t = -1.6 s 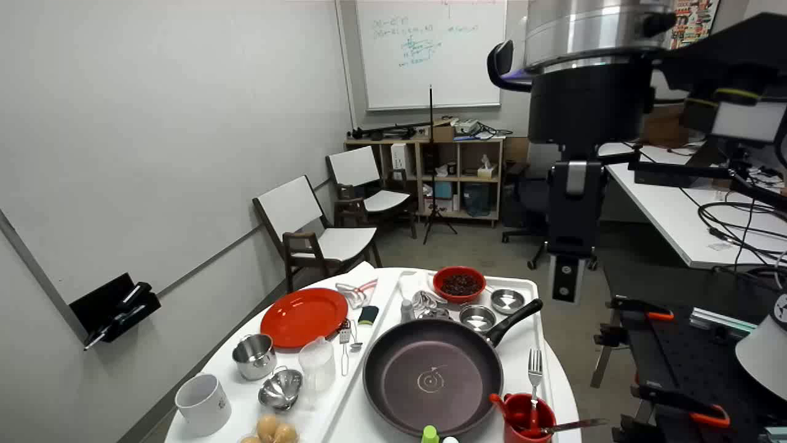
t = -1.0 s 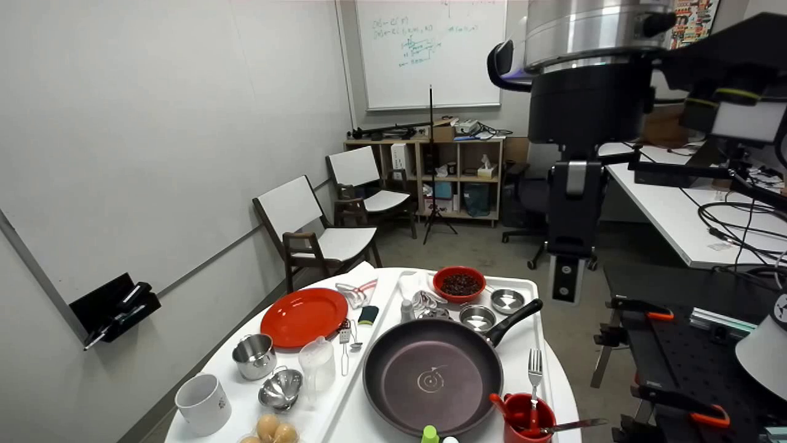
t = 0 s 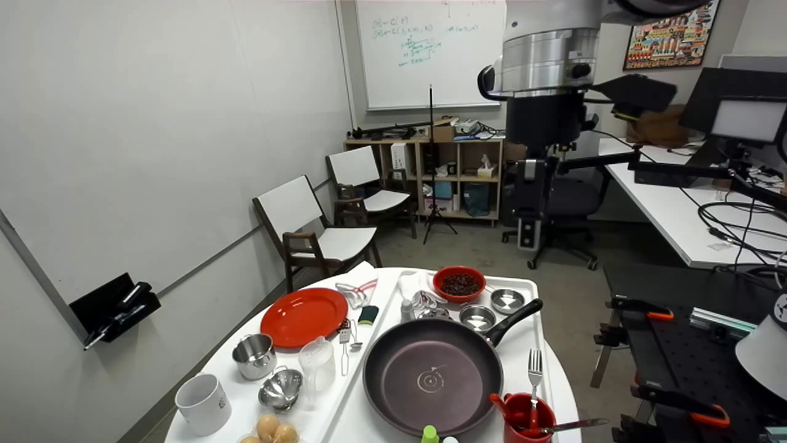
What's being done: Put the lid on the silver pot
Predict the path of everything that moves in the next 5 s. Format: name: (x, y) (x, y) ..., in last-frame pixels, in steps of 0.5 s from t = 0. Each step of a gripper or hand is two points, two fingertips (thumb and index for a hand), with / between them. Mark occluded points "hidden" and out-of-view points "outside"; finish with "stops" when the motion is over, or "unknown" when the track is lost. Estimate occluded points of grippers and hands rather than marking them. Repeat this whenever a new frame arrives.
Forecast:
operator's hand: outside outside outside (707, 191)/(698, 204) (717, 214)/(706, 226) outside outside outside (716, 156)/(706, 166) outside outside
gripper: (536, 223)/(526, 248) (520, 181)/(510, 196) (487, 173)/(488, 185) (451, 193)/(457, 205) (428, 232)/(442, 240) (423, 243)/(440, 249) (423, 242)/(440, 249) (420, 240)/(436, 247) (421, 253)/(437, 259) (418, 270)/(435, 276) (415, 274)/(431, 280)

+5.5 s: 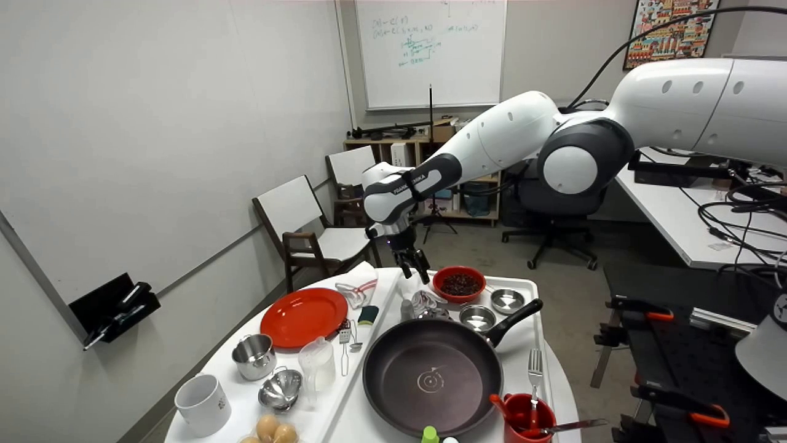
gripper: (411, 276)/(428, 282) (412, 285)/(429, 291) (417, 296)/(434, 303) (428, 304)/(445, 312) (436, 305)/(453, 312) (437, 304)/(455, 311) (433, 303)/(451, 310) (434, 305)/(453, 311) (434, 306)/(452, 311) (431, 308)/(450, 313) (428, 311)/(448, 314)

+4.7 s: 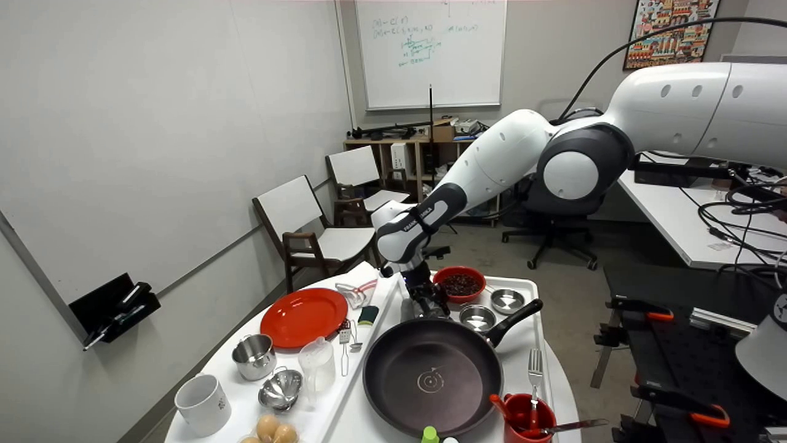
small round silver lid: (433, 317) (433, 317) (433, 317) (433, 317) (434, 317) (441, 316) (441, 316) (437, 313) (429, 307) (419, 303) (412, 307)
small gray shaker: (407, 311) (407, 311) (407, 311) (407, 311) (407, 311) (407, 311) (407, 311) (407, 311) (405, 311) (398, 313) (389, 318)
gripper: (429, 310)/(448, 314) (428, 311)/(448, 314) (428, 311)/(448, 314) (429, 312)/(449, 315) (433, 314)/(450, 317) (440, 317)/(445, 318) (442, 317)/(442, 317) (439, 315)/(440, 315) (428, 306)/(428, 306) (419, 302)/(419, 302) (411, 312)/(411, 312)

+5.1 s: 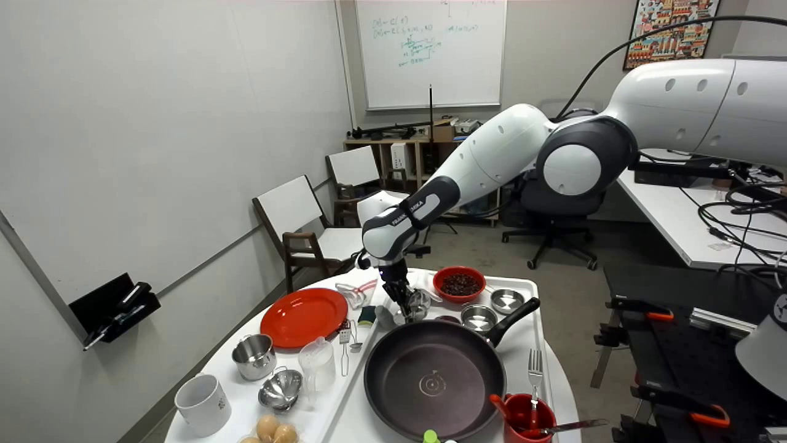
small round silver lid: (411, 309) (407, 303) (412, 300) (431, 298) (450, 297) (470, 305) (482, 312) (486, 311) stops
small gray shaker: (386, 320) (395, 326) (399, 329) (395, 328) (391, 328) (397, 329) (394, 329) (390, 328) (394, 329) stops
gripper: (409, 313)/(409, 314) (403, 305)/(404, 305) (403, 295)/(403, 295) (417, 287)/(417, 288) (445, 292)/(445, 293) (466, 301)/(466, 301) (481, 308)/(481, 308) (485, 306)/(485, 306) stops

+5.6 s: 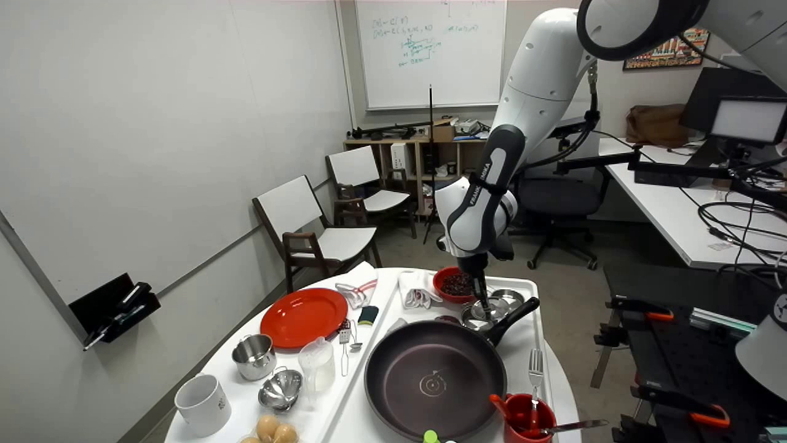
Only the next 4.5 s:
white paper bag: hidden hidden hidden hidden hidden hidden (82, 253) (177, 219) (302, 174) (381, 146)
turquoise phone: hidden hidden hidden hidden hidden hidden hidden (111, 338) (199, 299) (331, 241)
hand (passerby) on the left: outside outside outside outside outside outside outside (133, 336)/(118, 354) (216, 298)/(203, 314) (341, 242)/(331, 252)
hand (passerby) on the right: outside outside outside outside outside outside (65, 229)/(65, 239) (165, 198)/(165, 205) (296, 157)/(297, 160) (378, 133)/(380, 130)
gripper: (486, 306)/(486, 306) (479, 313)/(479, 313) (479, 311)/(479, 311) (479, 311)/(479, 311) (475, 311)/(475, 311) (473, 313)/(473, 314) (474, 315)/(474, 316) stops

